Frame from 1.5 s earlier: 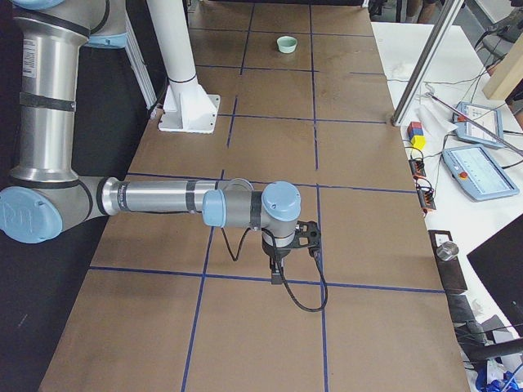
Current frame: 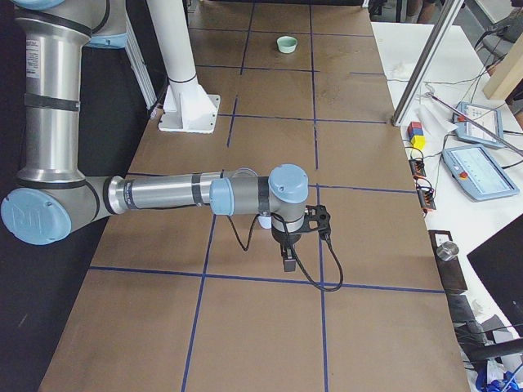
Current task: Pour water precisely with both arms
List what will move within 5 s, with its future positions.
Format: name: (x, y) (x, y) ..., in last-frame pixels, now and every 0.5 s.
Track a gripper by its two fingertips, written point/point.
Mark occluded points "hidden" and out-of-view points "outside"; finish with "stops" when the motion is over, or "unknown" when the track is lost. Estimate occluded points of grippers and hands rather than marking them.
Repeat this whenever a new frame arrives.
pale green bowl: (287, 44) (287, 44) (287, 44) (287, 44) (287, 44) (287, 44) (293, 49) (303, 56) (306, 79) (302, 92) (297, 105)
robot's left gripper: outside outside (290, 8)/(290, 14) (286, 25)/(287, 31) (284, 33)/(285, 38) (286, 38)/(286, 41) (290, 42)/(290, 43) (302, 52)/(302, 52) (305, 75)/(305, 75) (294, 96)/(295, 97) (293, 106)/(293, 106)

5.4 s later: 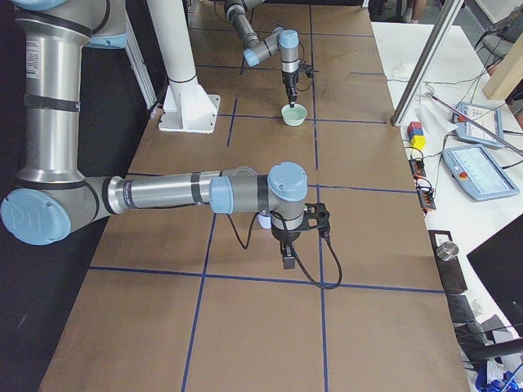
robot's left gripper: (293, 106)/(293, 107) (296, 89)/(299, 96) (302, 55)/(302, 63) (307, 17)/(304, 26) outside outside stops
robot's right gripper: (284, 237)/(288, 265) (284, 236)/(288, 264) (287, 228)/(292, 256) (292, 216)/(298, 243) (296, 194)/(302, 219) (286, 169)/(289, 191) (265, 178)/(267, 200) (257, 185)/(257, 208) (259, 194)/(259, 216) (259, 196)/(259, 217) (256, 204)/(256, 225)

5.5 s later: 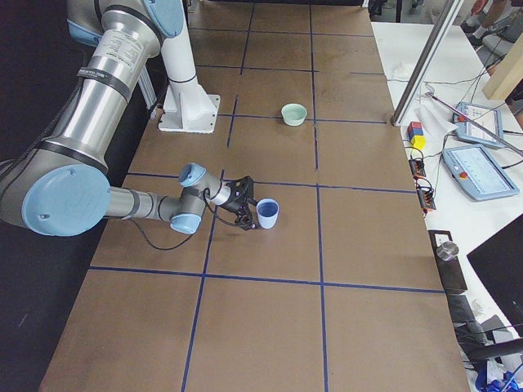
light blue cup: (267, 213) (267, 213) (267, 213) (268, 213) (268, 213) (269, 213) (271, 206) (274, 198) (278, 180) (284, 156) (290, 135)
robot's right gripper: (258, 206)/(259, 227) (262, 209)/(263, 229) (265, 209)/(266, 228) (267, 208)/(268, 227) (268, 208)/(269, 227) (270, 209)/(271, 225) (272, 206)/(272, 222) (274, 197)/(276, 212) (278, 179)/(281, 193) (285, 151)/(288, 163) (292, 125)/(295, 134)

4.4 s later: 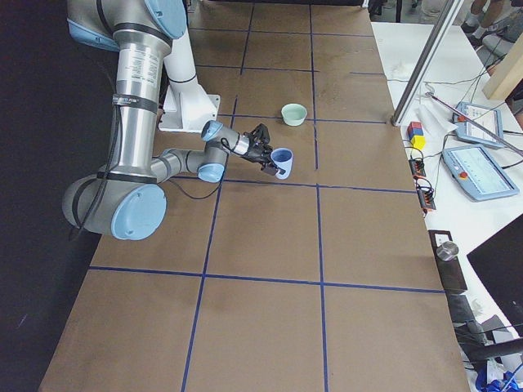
light blue cup: (282, 163) (288, 141) (295, 119) (298, 116) (299, 113) (300, 111) (299, 110) (298, 110) (298, 109) (298, 107) (298, 103)
robot's right gripper: (282, 160)/(285, 172) (291, 132)/(294, 141) (294, 119)/(297, 124) (296, 117)/(301, 118) (298, 115)/(304, 113) (299, 116)/(305, 112) (297, 117)/(304, 111) (296, 116)/(302, 109) (295, 116)/(302, 109) (296, 115)/(302, 108) (297, 108)/(303, 103)

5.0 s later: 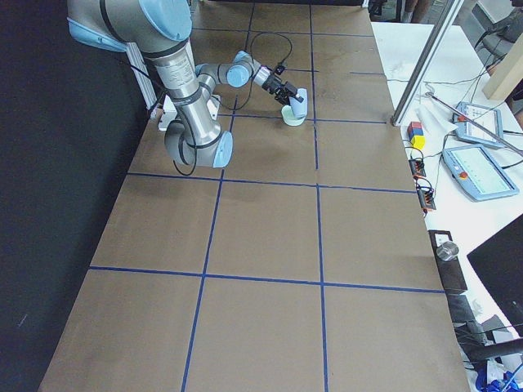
light blue cup: (298, 103) (304, 104) (309, 106) (313, 115) (311, 141) (307, 167) (302, 193) (299, 212) (297, 216) stops
robot's right gripper: (297, 108)/(303, 103) (301, 102)/(306, 101) (307, 101)/(312, 104) (311, 113)/(315, 120) (310, 139)/(313, 150) (304, 168)/(307, 182) (301, 197)/(303, 212) (298, 208)/(300, 224) (297, 212)/(298, 229) stops

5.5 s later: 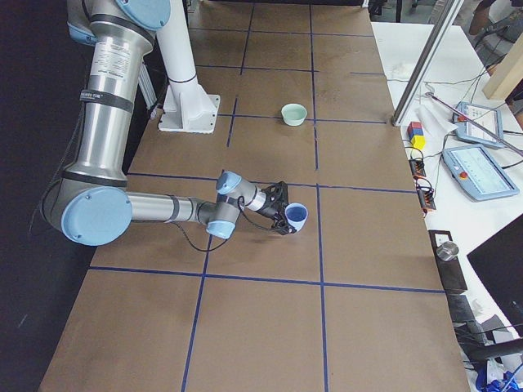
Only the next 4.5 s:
robot's left gripper: outside outside outside outside outside outside (307, 2)/(307, 9) (303, 40)/(303, 48) (298, 71)/(298, 81) (296, 87)/(298, 97)
robot's right gripper: (295, 211)/(296, 231) (297, 208)/(298, 228) (299, 196)/(300, 217) (298, 188)/(300, 209) (305, 188)/(309, 209) (311, 199)/(318, 221) (300, 221)/(309, 245) (288, 235)/(297, 260) (287, 242)/(292, 269) (294, 242)/(296, 270)

